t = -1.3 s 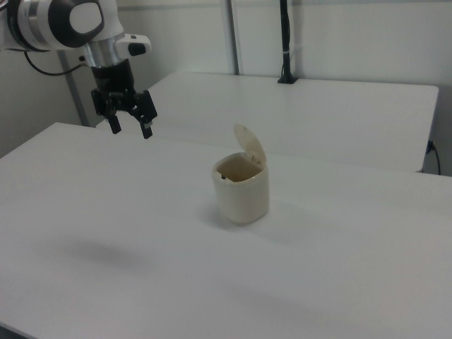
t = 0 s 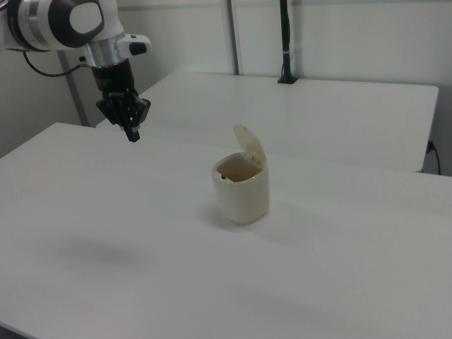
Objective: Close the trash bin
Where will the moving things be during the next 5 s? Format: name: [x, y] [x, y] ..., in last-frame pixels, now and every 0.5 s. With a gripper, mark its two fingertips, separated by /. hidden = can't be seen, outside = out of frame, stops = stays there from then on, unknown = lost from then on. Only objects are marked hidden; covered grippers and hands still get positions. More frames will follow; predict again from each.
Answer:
cream trash bin lid: [250, 145] [250, 145] [250, 145] [250, 145] [250, 145] [250, 145] [247, 151] [243, 158] [240, 164] stops
gripper: [138, 140]/[133, 140] [136, 140]/[136, 140] [170, 128]/[170, 128] [211, 106]/[211, 106] [246, 109]/[246, 109] [256, 118]/[256, 118] [253, 128]/[252, 128] [239, 150]/[238, 150] [232, 165]/[231, 165] [232, 169]/[232, 169] [232, 170]/[232, 170]

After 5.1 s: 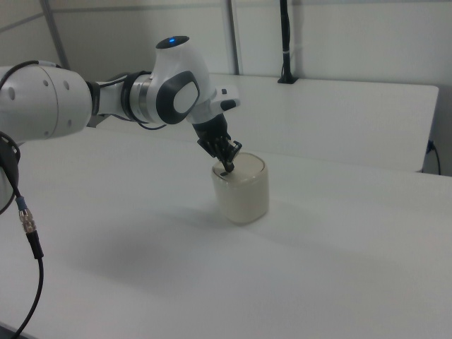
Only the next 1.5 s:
gripper: [231, 169]/[231, 169] [210, 156]/[210, 156] [166, 139]/[165, 139] [145, 137]/[139, 137]

